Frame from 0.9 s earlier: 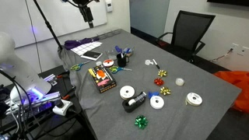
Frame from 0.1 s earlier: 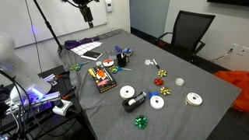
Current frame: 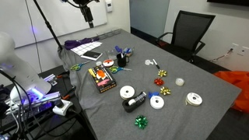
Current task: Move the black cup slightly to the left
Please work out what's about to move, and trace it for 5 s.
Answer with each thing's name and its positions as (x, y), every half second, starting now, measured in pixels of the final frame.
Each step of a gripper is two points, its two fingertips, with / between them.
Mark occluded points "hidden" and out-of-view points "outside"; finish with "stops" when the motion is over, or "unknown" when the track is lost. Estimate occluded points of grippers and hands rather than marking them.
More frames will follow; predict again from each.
gripper: (92, 27)/(88, 21) (102, 32)/(101, 27) (109, 42)/(111, 36) (116, 49)/(118, 43) (117, 50)/(118, 44) (118, 56)/(119, 51) (119, 61)/(120, 56) (121, 64)/(122, 59) (122, 64)/(123, 61) stops

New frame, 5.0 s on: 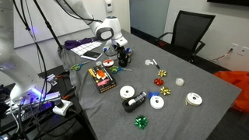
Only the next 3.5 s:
black cup with pens: (123, 60) (123, 58) (118, 57) (112, 57) (108, 57) stops
gripper: (123, 63)/(123, 61) (122, 60)/(123, 59) (118, 60)/(118, 59) (112, 60)/(112, 58) (108, 59)/(108, 58) (108, 59)/(107, 58) (107, 61)/(106, 55) (108, 60)/(105, 54)

